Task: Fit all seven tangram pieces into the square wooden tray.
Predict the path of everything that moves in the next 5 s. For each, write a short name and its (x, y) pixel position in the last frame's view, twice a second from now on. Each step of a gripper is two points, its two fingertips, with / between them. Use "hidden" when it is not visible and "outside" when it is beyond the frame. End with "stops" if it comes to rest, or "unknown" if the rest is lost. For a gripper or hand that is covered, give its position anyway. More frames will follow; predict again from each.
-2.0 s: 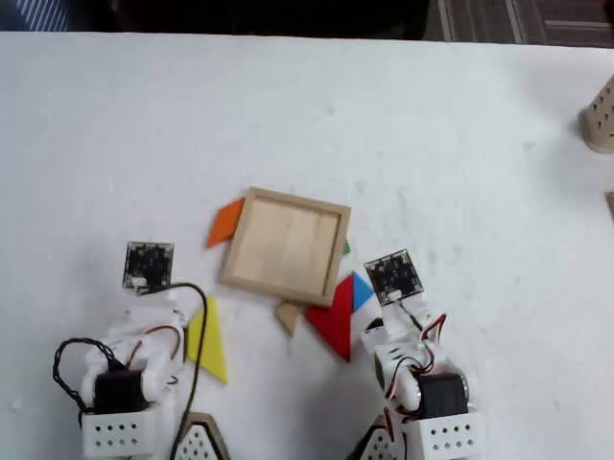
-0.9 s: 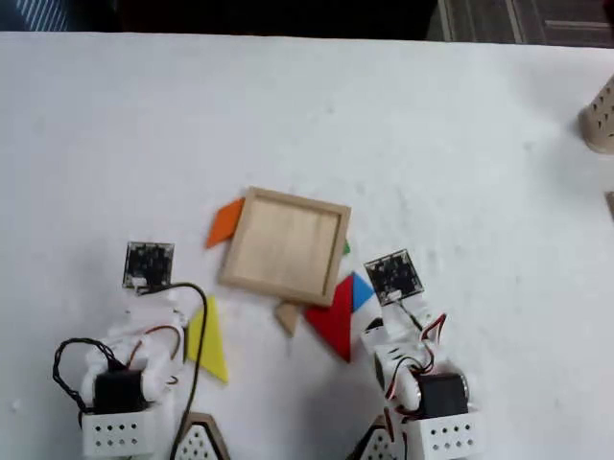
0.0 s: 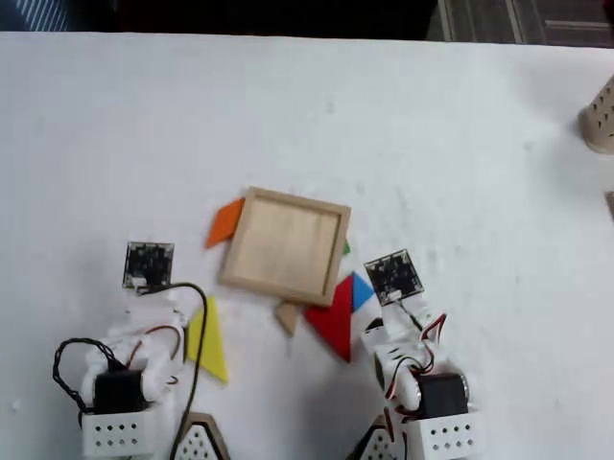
square wooden tray: (286, 246) (286, 246) (286, 246) (286, 246) (286, 247) (287, 247) (278, 244) (252, 238) (214, 242) (171, 246) (171, 246)
left gripper: (159, 292)/(152, 291) (161, 269)/(144, 271) (179, 264)/(156, 266) (195, 255)/(167, 253) (225, 248)/(192, 244) (255, 242)/(218, 235) (244, 237)/(223, 231) (216, 232)/(200, 227) (163, 239)/(143, 237) (75, 255)/(52, 260) (131, 247)/(92, 252)

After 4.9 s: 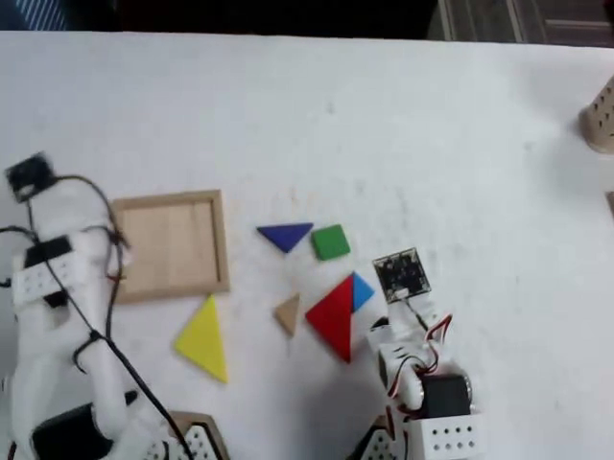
square wooden tray: (171, 246) (153, 243) (80, 231) (60, 245) (56, 247) stops
left gripper: (126, 246)/(86, 251) (127, 251)/(95, 256) (47, 256)/(33, 267) (49, 280)/(37, 291) (54, 285)/(42, 298) (56, 286)/(44, 298) stops
right gripper: (385, 317)/(393, 314) (385, 317)/(393, 314) (387, 314)/(396, 312) (398, 301)/(406, 299) (337, 311)/(347, 302) (229, 350)/(260, 331) (182, 374)/(217, 348) (186, 374)/(211, 344) (212, 362)/(223, 329) (181, 375)/(206, 340) (187, 366)/(206, 338)

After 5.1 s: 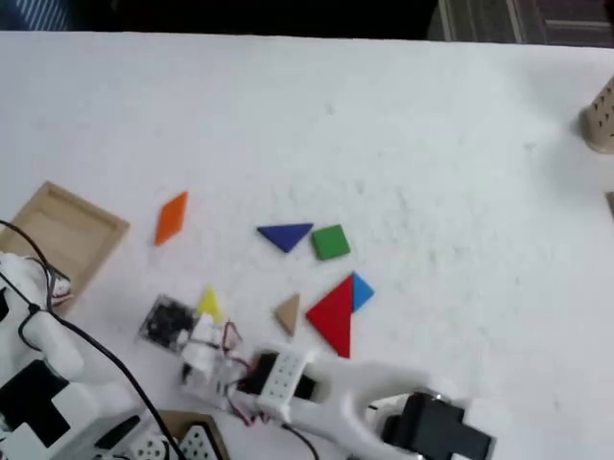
large yellow triangle: (208, 332) (223, 285) (240, 272) (259, 267) (277, 263) (282, 262) stops
left gripper: (59, 284)/(47, 296) (59, 284)/(47, 296) (61, 283)/(48, 295) (62, 282)/(49, 294) (63, 281)/(51, 293) (64, 280)/(51, 293) (64, 280)/(52, 292) (65, 280)/(52, 292) (65, 280)/(53, 292) (70, 258)/(56, 271) (77, 223)/(60, 234)
right gripper: (190, 362)/(207, 336) (224, 307)/(241, 288) (255, 289)/(271, 272) (285, 279)/(299, 263) (315, 270)/(328, 254) (263, 245)/(276, 232) (190, 217)/(204, 207) (195, 226)/(207, 216) (250, 260)/(262, 249) (308, 285)/(319, 275) (366, 304)/(376, 297)

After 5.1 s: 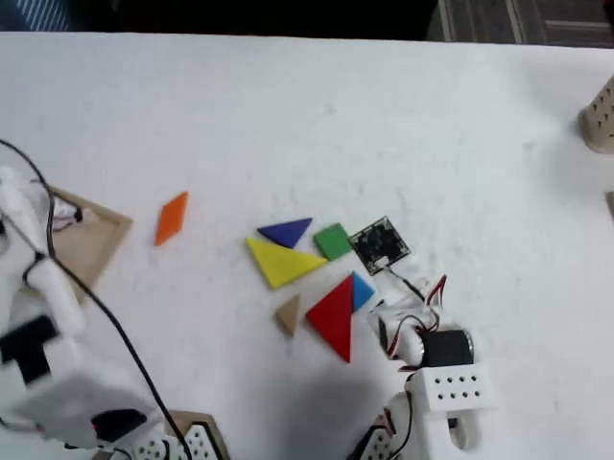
square wooden tray: (59, 249) (48, 255) (76, 251) (141, 234) (194, 239) (225, 240) stops
orange parallelogram: (171, 218) (171, 218) (171, 218) (215, 215) (266, 212) (298, 208) stops
large yellow triangle: (283, 262) (283, 262) (283, 262) (283, 262) (297, 266) (308, 269) stops
dark purple triangle: (287, 232) (287, 232) (287, 232) (287, 232) (301, 231) (313, 231) stops
left gripper: (79, 216)/(61, 227) (93, 206)/(77, 213) (131, 228)/(114, 230) (203, 229)/(185, 228) (255, 245)/(238, 240) (283, 254)/(268, 246) (264, 240)/(248, 233) (213, 217)/(196, 212) (175, 213)/(160, 213) (202, 215)/(174, 214) (189, 223)/(165, 221)

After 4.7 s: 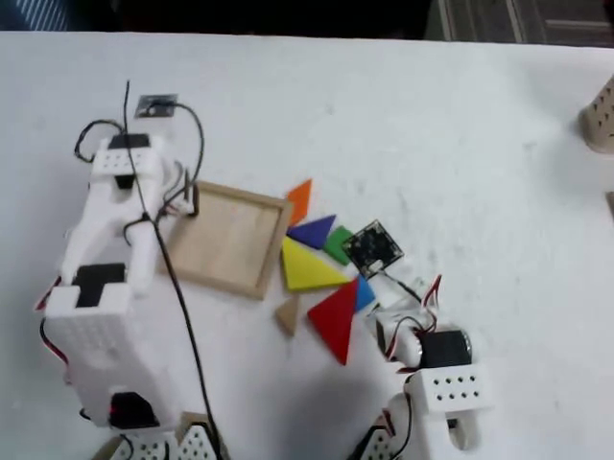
square wooden tray: (227, 240) (224, 241) (209, 249) (245, 257) (295, 272) (285, 270) (253, 258) stops
orange parallelogram: (298, 203) (297, 203) (297, 204) (314, 199) (328, 195) stops
large yellow triangle: (308, 269) (307, 268) (307, 268) (327, 268) (367, 279) (386, 288) stops
dark purple triangle: (314, 231) (314, 231) (314, 231) (340, 234) (378, 239) (392, 241) stops
green square: (342, 245) (342, 245) (342, 245) hidden (409, 267) stops
large red triangle: (337, 318) (337, 318) (337, 318) (345, 323) (369, 333) (382, 337) stops
small blue triangle: (364, 294) (364, 294) (364, 294) hidden hidden hidden hidden (427, 331) stops
small tan triangle: (289, 314) (289, 314) (289, 314) (302, 328) (314, 344) (316, 349) (316, 349) hidden hidden (316, 349) hidden
left gripper: (193, 214)/(167, 214) (186, 229)/(163, 226) (172, 239)/(155, 236) (208, 249)/(192, 244) (257, 261)/(242, 254) (247, 259)/(232, 253) (218, 249)/(200, 245) (231, 247)/(202, 243) (224, 238)/(194, 239) (221, 236)/(192, 238) (216, 230)/(188, 234)
right gripper: (375, 310)/(385, 304) (375, 310)/(385, 304) (375, 310)/(385, 304) (375, 310)/(385, 304) (375, 310)/(385, 304) (365, 312)/(374, 305) (341, 322)/(351, 312) (300, 352)/(312, 334) (304, 365)/(316, 339) (320, 366)/(327, 343) (306, 374)/(318, 349)

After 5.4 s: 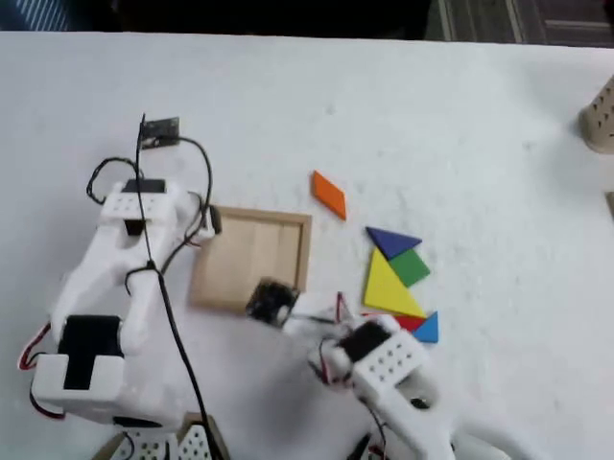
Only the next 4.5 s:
orange parallelogram: (329, 195) (329, 195) (329, 195) (333, 198) (351, 212) (369, 226) (384, 238) stops
dark purple triangle: (392, 241) (392, 241) (392, 241) hidden hidden hidden (414, 245) hidden hidden hidden
large red triangle: (382, 337) (394, 335) stops
small blue triangle: (427, 331) hidden hidden hidden hidden hidden (436, 352) stops
right gripper: (316, 360)/(325, 340) (359, 317)/(370, 301) (361, 265)/(376, 254) (326, 207)/(343, 195) (352, 209)/(368, 200) (377, 211)/(394, 205) (397, 215)/(413, 214) (396, 229)/(409, 234) stops

